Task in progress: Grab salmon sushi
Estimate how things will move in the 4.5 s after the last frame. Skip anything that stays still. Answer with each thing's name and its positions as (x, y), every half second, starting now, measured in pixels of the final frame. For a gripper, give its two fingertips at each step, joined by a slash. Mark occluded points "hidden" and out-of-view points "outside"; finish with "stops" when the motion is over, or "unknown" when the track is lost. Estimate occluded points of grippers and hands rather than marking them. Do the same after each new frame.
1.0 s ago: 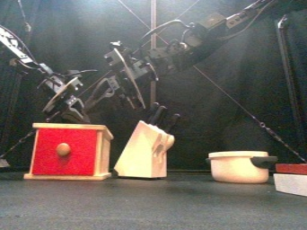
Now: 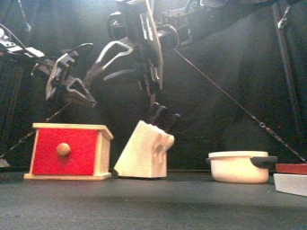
left gripper: (95, 103)/(93, 106) (97, 97)/(94, 99) (99, 90)/(96, 93) stops
right gripper: (84, 83)/(88, 87) (140, 101)/(145, 104) (196, 120)/(201, 121) (229, 131)/(235, 131) outside outside (304, 163)/(305, 162) (302, 166)/(305, 165) (299, 171)/(305, 170) (300, 172)/(305, 170)

